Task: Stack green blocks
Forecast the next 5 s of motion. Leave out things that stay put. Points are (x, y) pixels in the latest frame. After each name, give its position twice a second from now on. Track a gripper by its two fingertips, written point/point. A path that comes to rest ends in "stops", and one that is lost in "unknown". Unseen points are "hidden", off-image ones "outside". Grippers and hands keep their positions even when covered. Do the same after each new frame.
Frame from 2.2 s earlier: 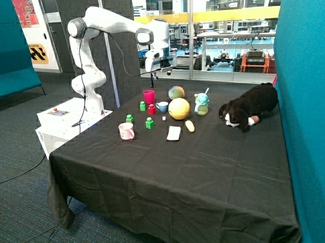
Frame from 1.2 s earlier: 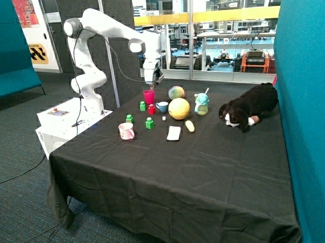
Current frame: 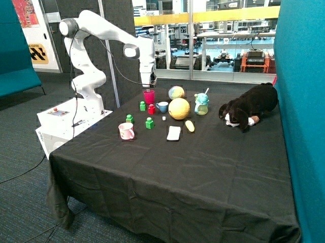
gripper: (148, 92)/(151, 88) (149, 91)/(151, 87) (149, 93)/(151, 89) (148, 95)/(150, 91) (147, 97)/(149, 93) (146, 100)/(148, 96) (146, 102)/(148, 98) (145, 103)/(147, 99) (144, 104)/(146, 100) stops

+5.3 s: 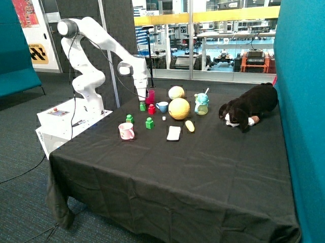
green toy block: (143, 106) (143, 106) (143, 106) (143, 106) (143, 106) (143, 106) (143, 105) (145, 103) (146, 101) (148, 103) (149, 104)
gripper: (142, 105)/(144, 101) (142, 105)/(144, 101) (143, 106)/(145, 101) (143, 106)/(144, 102) (142, 106)/(144, 102) (142, 105)/(144, 103) (143, 104)/(144, 102) (144, 102)/(145, 99) (145, 100)/(147, 97) (147, 101)/(149, 99) (148, 102)/(150, 100)

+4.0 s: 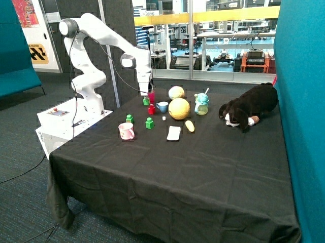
green toy block: (146, 101) (148, 103) (149, 104) (150, 105) (148, 108) (147, 111) (148, 112) (148, 114) stops
gripper: (145, 100)/(147, 97) (147, 101)/(149, 99) (148, 102)/(150, 100) (149, 104)/(152, 102) (147, 107)/(149, 105) (145, 109)/(148, 107) (146, 111)/(149, 109) (146, 113)/(149, 111) stops

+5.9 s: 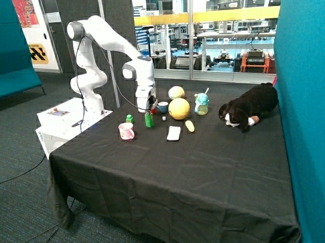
gripper: (147, 115)/(150, 113) (147, 115)/(150, 113) (147, 115)/(151, 113) (147, 115)/(151, 112) (147, 114)/(152, 111) (146, 112)/(151, 108) (142, 108)/(148, 104) (138, 104)/(144, 100) (134, 104)/(140, 100) (132, 106)/(137, 102) (130, 109)/(135, 105)

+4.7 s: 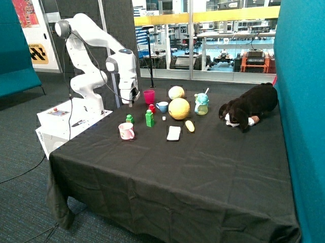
gripper: (131, 107)/(136, 103) (129, 110)/(135, 106) (128, 112)/(134, 108) (126, 114)/(132, 110) (125, 116)/(131, 112) (125, 116)/(131, 112) (125, 116)/(131, 112) (127, 118)/(132, 114) stops

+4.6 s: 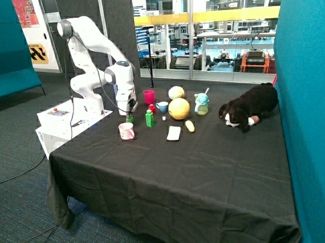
green toy block: (129, 120) (129, 120) (129, 120) (129, 120) (129, 120) (129, 120) (130, 120) (130, 119) (132, 117) (135, 112) (138, 107)
gripper: (127, 118)/(133, 114) (127, 118)/(132, 114) (126, 118)/(132, 114) (127, 119)/(132, 115) (127, 120)/(132, 116) (128, 119)/(132, 117) (128, 119)/(131, 117) (129, 119)/(131, 117) (131, 115)/(133, 113) (134, 111)/(136, 109) (137, 105)/(139, 103)

